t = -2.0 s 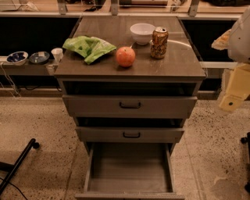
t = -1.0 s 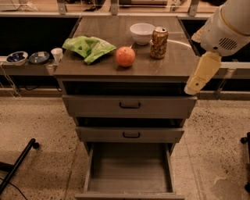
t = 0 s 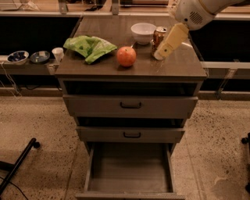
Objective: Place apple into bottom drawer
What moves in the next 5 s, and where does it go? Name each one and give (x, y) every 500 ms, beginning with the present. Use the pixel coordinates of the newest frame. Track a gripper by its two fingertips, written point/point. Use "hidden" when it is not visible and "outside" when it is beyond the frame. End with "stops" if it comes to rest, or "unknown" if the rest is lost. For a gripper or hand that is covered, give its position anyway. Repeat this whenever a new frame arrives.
red apple: (125, 57) (125, 57) (125, 57) (125, 57) (125, 57) (126, 56) (129, 55) (134, 56) (136, 73) (128, 91) (129, 107)
robot gripper: (157, 57)/(170, 13) (137, 51)/(156, 16) (123, 54)/(141, 23) (112, 61)/(130, 31) (111, 64)/(128, 37) (114, 64)/(128, 43) (120, 61)/(129, 47) (125, 63)/(132, 47) (128, 84)/(132, 61) (121, 104)/(121, 80) (124, 119)/(123, 96)

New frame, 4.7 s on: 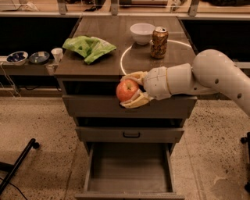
red apple: (128, 91) (130, 114) (131, 128) (130, 137) (128, 150) (127, 161) (132, 165) (135, 169) (130, 171) (126, 173) (122, 174)
robot gripper: (121, 104)/(121, 80) (126, 127)/(123, 104) (127, 140)/(124, 118) (126, 147)/(123, 127) (125, 160)/(122, 141) (124, 171)/(121, 152) (128, 174)/(127, 156) (130, 177)/(132, 161) (126, 179)/(127, 163) (121, 181)/(123, 165) (118, 182)/(120, 167)

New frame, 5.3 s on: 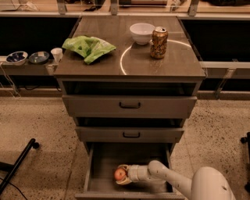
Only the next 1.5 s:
robot gripper: (116, 182)/(118, 167) (118, 185)/(120, 164) (119, 187)/(121, 161) (120, 189)/(122, 159)

